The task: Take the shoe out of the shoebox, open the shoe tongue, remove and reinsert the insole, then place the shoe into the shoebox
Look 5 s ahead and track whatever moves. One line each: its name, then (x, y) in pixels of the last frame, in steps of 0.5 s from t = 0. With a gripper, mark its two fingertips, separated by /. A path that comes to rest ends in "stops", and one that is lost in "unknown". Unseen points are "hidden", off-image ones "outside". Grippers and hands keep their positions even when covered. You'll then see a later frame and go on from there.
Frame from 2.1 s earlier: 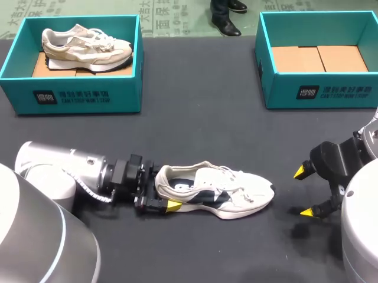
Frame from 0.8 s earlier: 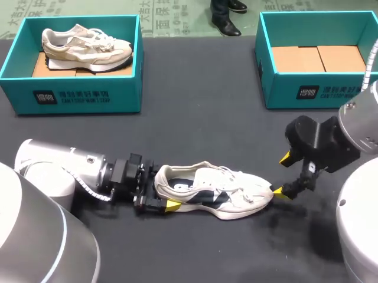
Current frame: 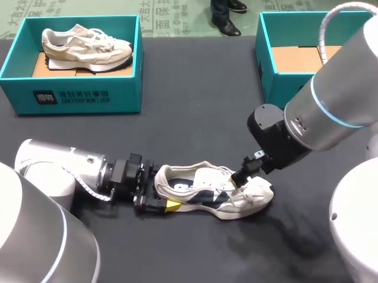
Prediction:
robot's right gripper: (236, 185)/(263, 170) (210, 182)/(245, 175) (192, 181)/(230, 182) (183, 180)/(220, 179) (190, 174)/(225, 171) (184, 177)/(220, 172) (181, 183)/(215, 174) (185, 188)/(216, 176) (190, 189)/(220, 176) (202, 186)/(223, 177) (212, 180)/(230, 173)

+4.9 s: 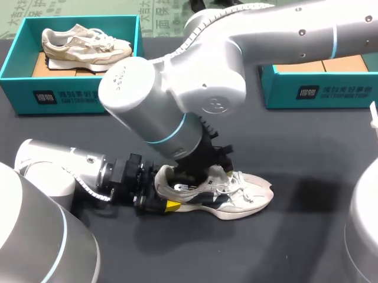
robot's right gripper: (211, 181)/(229, 174) (216, 179)/(231, 175) (214, 178)/(228, 176) (201, 183)/(219, 181) (206, 186)/(222, 183) (220, 181)/(222, 180) (238, 170)/(240, 169) (258, 170)/(260, 169) (258, 182)/(267, 178) (253, 179)/(279, 170) (250, 158)/(278, 145)

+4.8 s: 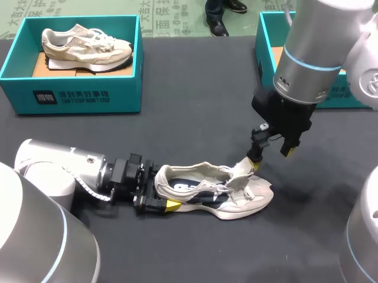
robot's right gripper: (254, 166)/(282, 155) (233, 147)/(259, 128) (209, 136)/(214, 128) (198, 139)/(198, 138) (191, 160)/(191, 159) (184, 163)/(184, 161) (185, 181)/(185, 179) (186, 177)/(186, 176) (189, 185)/(189, 185) (199, 187)/(199, 186) (206, 190)/(207, 182)

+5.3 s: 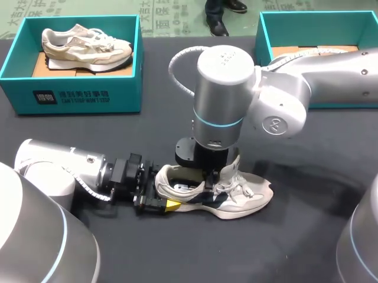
black insole with white logo: (216, 191) (216, 191) (216, 191) (216, 193) (216, 193) (216, 193) (216, 192) (214, 189) (207, 185) (199, 183) (198, 182)
robot's right gripper: (208, 193)/(209, 183) (207, 196)/(208, 184) (207, 195)/(209, 186) (207, 199)/(209, 190) (207, 199)/(208, 193) (208, 199)/(208, 196) (211, 195)/(211, 193) (215, 185)/(215, 184) (207, 176)/(206, 175) (194, 175)/(192, 171) (198, 178)/(189, 158)

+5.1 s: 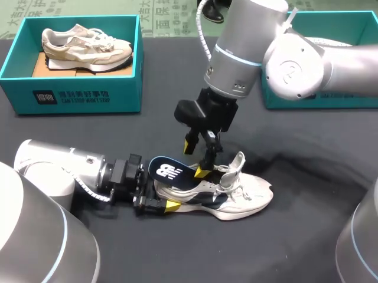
black insole with white logo: (198, 182) (198, 182) (198, 182) (198, 182) (198, 182) (198, 182) (199, 183) (193, 177) (186, 172) (178, 164) (173, 134)
robot's right gripper: (198, 177)/(188, 155) (193, 175)/(183, 154) (190, 168)/(184, 156) (183, 167)/(179, 159) (184, 175)/(180, 169) (182, 180)/(180, 176) (184, 182)/(181, 178) (181, 180)/(180, 179) (167, 163)/(166, 162) (161, 157)/(160, 156) (158, 124)/(156, 123)

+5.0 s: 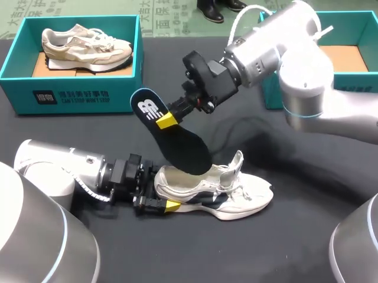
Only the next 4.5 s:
black insole with white logo: (173, 134) (175, 112) (185, 97) (199, 85) (221, 86) (232, 85) (237, 92) (241, 99) (239, 103) (239, 104)
robot's left gripper: (183, 178)/(180, 203) (183, 178)/(180, 203) (183, 178)/(180, 203) (183, 178)/(180, 203) (183, 178)/(180, 203) (183, 178)/(180, 203) (183, 178)/(180, 203) (183, 178)/(180, 203) (182, 176)/(179, 202) (173, 176)/(171, 203)
robot's right gripper: (158, 124)/(156, 123) (160, 99)/(159, 98) (178, 80)/(177, 80) (186, 57)/(185, 57) (210, 61)/(210, 61) (223, 58)/(223, 58) (231, 63)/(231, 63) (228, 73)/(228, 73) (227, 76)/(227, 76) (228, 76)/(227, 76)

